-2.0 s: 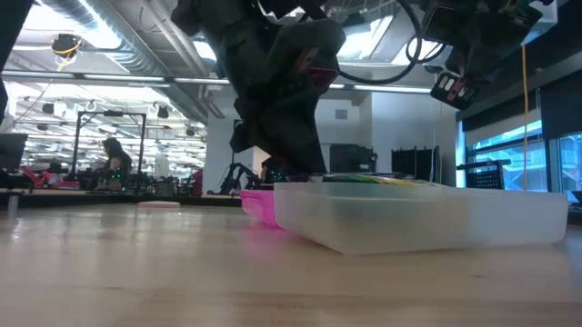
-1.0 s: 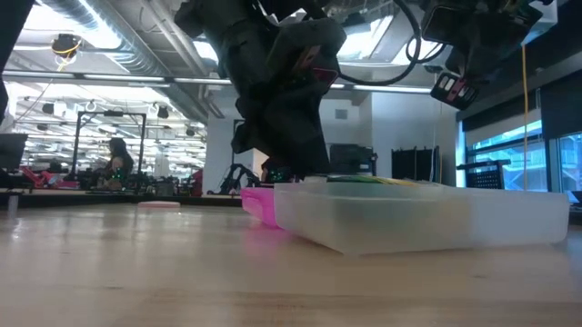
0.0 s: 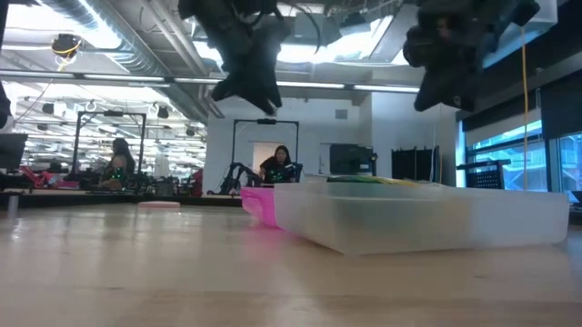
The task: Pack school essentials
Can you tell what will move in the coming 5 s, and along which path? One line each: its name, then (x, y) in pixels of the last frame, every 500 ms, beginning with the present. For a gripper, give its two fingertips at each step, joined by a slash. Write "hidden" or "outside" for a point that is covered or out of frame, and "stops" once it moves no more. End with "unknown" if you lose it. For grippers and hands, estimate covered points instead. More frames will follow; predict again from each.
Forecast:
robot's left gripper: (273, 113)/(279, 107) (263, 123)/(268, 119) (273, 112)/(275, 108) (296, 81)/(298, 78) (313, 101)/(315, 97) (316, 118)/(318, 116) (319, 117)/(322, 116) (335, 105)/(336, 100) (333, 108)/(335, 105) (325, 116)/(328, 115) (326, 116)/(329, 115)
robot's right gripper: (416, 108)/(417, 110) (415, 120)/(415, 120) (416, 139)/(417, 139) (416, 139)/(417, 139) (414, 138)/(416, 138) (420, 140)/(421, 140) (421, 140)/(422, 140) (421, 140)/(422, 140) (421, 140)/(422, 140) (420, 139)/(421, 140) (425, 141)/(426, 141)

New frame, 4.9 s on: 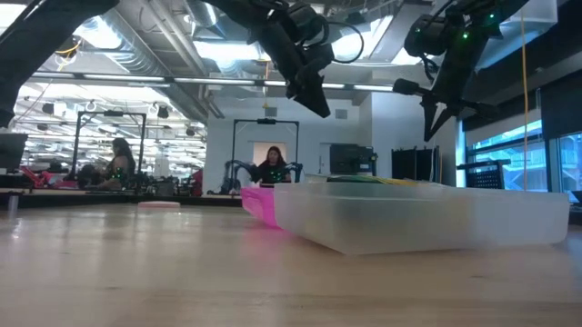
robot's right gripper: (425, 141)/(426, 141) (422, 139)/(424, 140) (418, 137)/(439, 144) (407, 132)/(428, 141) (420, 144)/(441, 151) (436, 172)/(457, 177) (444, 193)/(466, 196) (443, 206)/(465, 208) (440, 204)/(461, 208) stops

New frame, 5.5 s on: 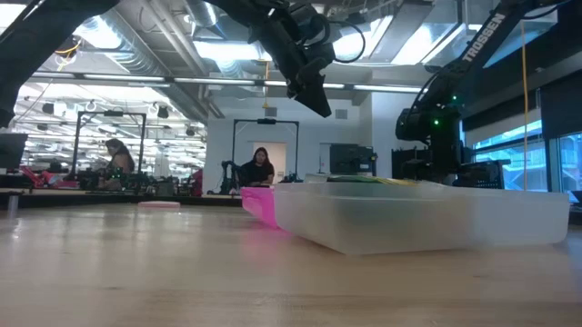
dark pencil with pink eraser cap: hidden hidden hidden hidden hidden hidden hidden hidden hidden (433, 154) (424, 142)
robot's left gripper: (327, 116)/(329, 115) (327, 116)/(329, 115) (327, 116)/(329, 115) (327, 116)/(329, 115) (327, 116)/(329, 115) (327, 116)/(329, 115) (327, 116)/(329, 115) (327, 116)/(329, 115) (329, 115)/(331, 114) (318, 119)/(319, 116) (301, 98)/(303, 92)
robot's right gripper: (441, 204)/(457, 207) (444, 207)/(454, 209) (444, 209)/(454, 210) (446, 209)/(451, 210) (450, 210)/(455, 211) (454, 213)/(460, 213) (455, 213)/(461, 213) (449, 213)/(455, 213) (446, 212)/(452, 212) (413, 176)/(418, 176) (386, 150)/(389, 149)

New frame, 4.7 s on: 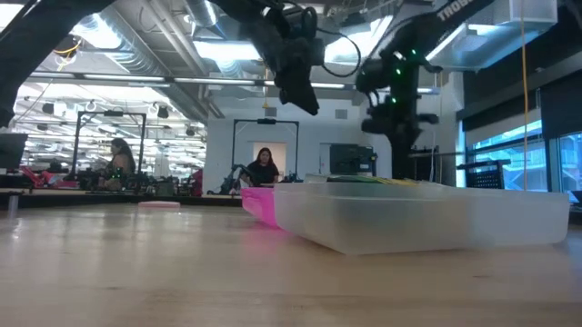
dark pencil with pink eraser cap: (433, 154) (426, 134) (418, 124) (388, 124) (364, 127) (367, 146) (365, 164) (364, 176) hidden hidden hidden
robot's left gripper: (316, 113)/(317, 108) (296, 79)/(298, 73) (269, 19)/(270, 12) outside outside outside outside outside outside outside outside
robot's right gripper: (399, 161)/(402, 160) (383, 149)/(384, 148) (385, 128)/(384, 128) (330, 86)/(327, 87) (319, 114)/(315, 117) (314, 126)/(309, 130) (319, 158)/(313, 160) (319, 168)/(312, 170) (320, 166)/(304, 170) (330, 106)/(324, 117) (354, 89)/(363, 95)

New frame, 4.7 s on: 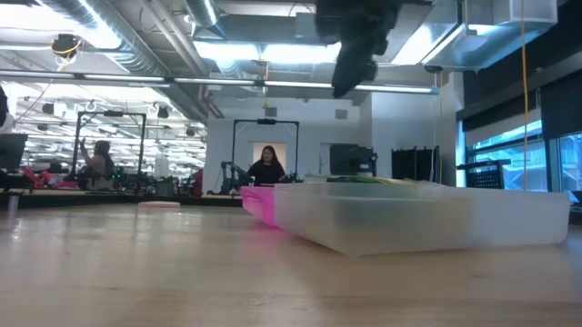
robot's left gripper: outside outside (250, 2)/outside (252, 14)/(255, 8) stops
robot's right gripper: (334, 87)/(334, 97) (367, 107)/(377, 111) (397, 156)/(408, 157) (413, 192)/(425, 193) (410, 197)/(422, 198) (414, 198)/(426, 198) (414, 206)/(426, 206) (415, 209)/(427, 208) (417, 213)/(427, 212) (420, 213)/(422, 213) (410, 198)/(412, 198)

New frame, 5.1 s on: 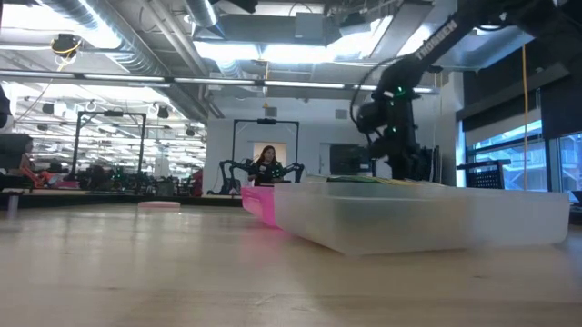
dark pencil with orange eraser cap: hidden (406, 148) (389, 132) (367, 112) (357, 146) (349, 157) hidden hidden hidden hidden hidden
robot's left gripper: (254, 12)/(256, 6) (251, 5)/outside outside outside outside outside outside outside outside (181, 72)/(189, 69) (182, 108)/(191, 106)
robot's right gripper: (406, 192)/(408, 191) (372, 150)/(373, 151) (330, 103)/(328, 105) (310, 59)/(306, 64) (310, 111)/(306, 114) (311, 135)/(307, 137) (313, 133)/(303, 138) (323, 104)/(316, 112) (326, 62)/(323, 69) (329, 67)/(329, 68) (330, 75)/(330, 76)

